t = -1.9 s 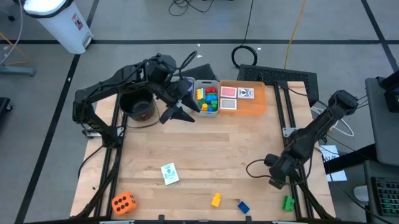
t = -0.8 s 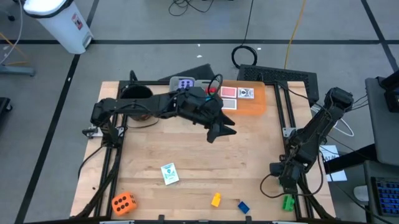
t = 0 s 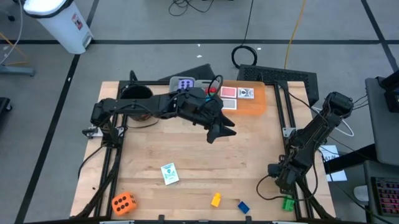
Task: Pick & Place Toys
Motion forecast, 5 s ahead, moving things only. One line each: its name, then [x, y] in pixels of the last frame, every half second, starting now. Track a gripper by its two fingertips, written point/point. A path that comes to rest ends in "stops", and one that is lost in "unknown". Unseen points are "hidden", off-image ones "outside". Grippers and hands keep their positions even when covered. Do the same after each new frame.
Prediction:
small green block: hidden hidden hidden [263, 172] [244, 155] [232, 126] [235, 93] [237, 85] [239, 80] stops
robot's left gripper: [235, 125]/[236, 134] [235, 127]/[236, 135] [235, 126]/[236, 135] [235, 126]/[236, 134] [234, 121]/[234, 129] [228, 100]/[228, 106] [223, 81]/[225, 83] [235, 79]/[236, 77] [240, 88]/[242, 85] [239, 87]/[241, 82] [237, 86]/[240, 81]
robot's right gripper: [281, 184]/[281, 174] [280, 179]/[280, 174] [272, 180]/[273, 175] [260, 176]/[261, 172] [240, 160]/[242, 156] [227, 127]/[228, 125] [233, 94]/[232, 93] [239, 76]/[239, 74] [238, 77]/[238, 74] [237, 81]/[237, 78] [235, 86]/[235, 82]

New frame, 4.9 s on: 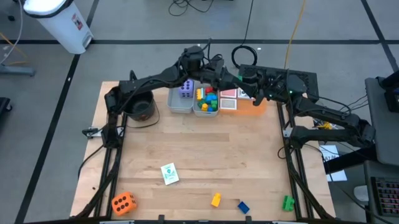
small green block: [239, 80] [236, 85] [235, 86] [234, 87] [232, 89] [231, 90] [231, 90] [232, 89] [224, 84] [216, 82] [210, 88]
robot's left gripper: [238, 86]/[240, 80] [236, 85]/[239, 80] [236, 90]/[239, 84] [236, 90]/[239, 85] [235, 92]/[239, 86] [235, 91]/[238, 88] [236, 91]/[238, 88] [236, 90]/[238, 88] [234, 80]/[234, 78] [212, 80]/[215, 80] [205, 82]/[209, 84]
robot's right gripper: [236, 83]/[236, 79] [233, 89]/[233, 85] [234, 85]/[235, 81] [233, 86]/[234, 82] [230, 90]/[230, 86] [230, 90]/[231, 85] [230, 90]/[231, 84] [231, 89]/[232, 83] [237, 86]/[238, 78] [243, 87]/[245, 80] [239, 95]/[240, 91]

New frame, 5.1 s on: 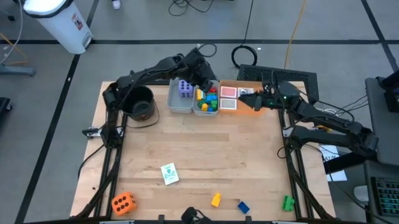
small green block: [209, 90] [208, 102] hidden hidden hidden hidden hidden [201, 102] stops
robot's left gripper: [205, 84]/[209, 87] [205, 95]/[208, 99] [203, 98]/[206, 102] [202, 100]/[204, 104] [203, 95]/[207, 99] [203, 97]/[206, 101] [201, 97]/[205, 103] [201, 90]/[206, 97] [202, 72]/[209, 79] [212, 78]/[216, 87] [227, 121]/[231, 133]
robot's right gripper: [238, 97]/[240, 95] [237, 99]/[238, 97] [237, 99]/[238, 98] [237, 100]/[238, 99] [237, 100]/[238, 99] [236, 103]/[238, 102] [236, 104]/[238, 103] [236, 104]/[238, 102] [236, 103]/[238, 102] [240, 104]/[237, 102] [240, 138]/[236, 130]

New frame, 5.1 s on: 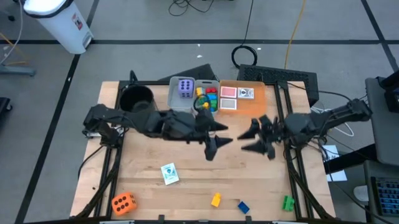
large green block: [289, 203] [289, 203] [289, 203] hidden hidden hidden hidden [253, 183] stops
robot's left gripper: [228, 127]/[233, 139] [228, 134]/[232, 146] [225, 136]/[228, 148] [226, 131]/[229, 144] stops
robot's right gripper: [241, 148]/[237, 139] [266, 193]/[264, 182] [289, 206]/[284, 195] [293, 211]/[283, 203] [293, 208]/[282, 202] [290, 204]/[283, 200] [279, 200]/[277, 198] [265, 190]/[263, 188] [258, 182]/[258, 181] [261, 185]/[257, 180] [259, 188]/[252, 176]

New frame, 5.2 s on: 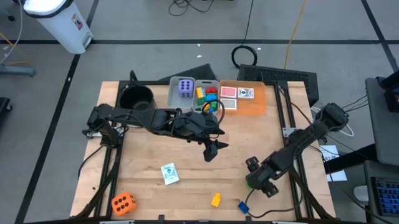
large green block: [252, 184] [252, 184] [251, 183] [248, 175] [243, 164] [237, 152] [235, 149] [233, 142] [231, 139] [232, 138] [227, 131]
robot's left gripper: [225, 133]/[229, 145] [224, 133]/[228, 145] [224, 133]/[227, 145] [224, 130]/[228, 142] [223, 120]/[227, 131] [229, 119]/[228, 133] [234, 126]/[231, 141] [234, 131]/[230, 145] [234, 131]/[230, 145] stops
robot's right gripper: [259, 189]/[252, 177] [256, 185]/[250, 176] [254, 183]/[252, 178] [252, 180]/[249, 175] [238, 164]/[236, 158] [239, 153]/[236, 150] [241, 151]/[236, 151] [237, 143]/[232, 144] [237, 141]/[232, 142] [237, 140]/[232, 140] [236, 137]/[230, 138]

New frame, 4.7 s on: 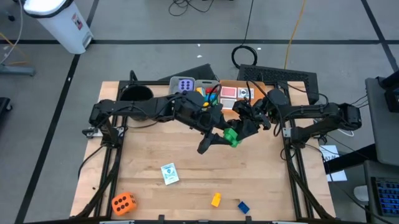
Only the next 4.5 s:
large green block: [232, 138] [223, 127] [216, 114] [216, 94] [224, 87] [228, 85] stops
robot's left gripper: [235, 133]/[233, 143] [232, 128]/[230, 137] [220, 111]/[218, 118] [217, 89]/[219, 92] [226, 85]/[229, 86] [229, 83]/[232, 84] stops
robot's right gripper: [237, 139]/[232, 140] [235, 135]/[228, 136] [239, 108]/[227, 107] [228, 97]/[228, 85] [223, 95]/[229, 83] [225, 89]/[232, 78] [226, 88]/[231, 80] stops

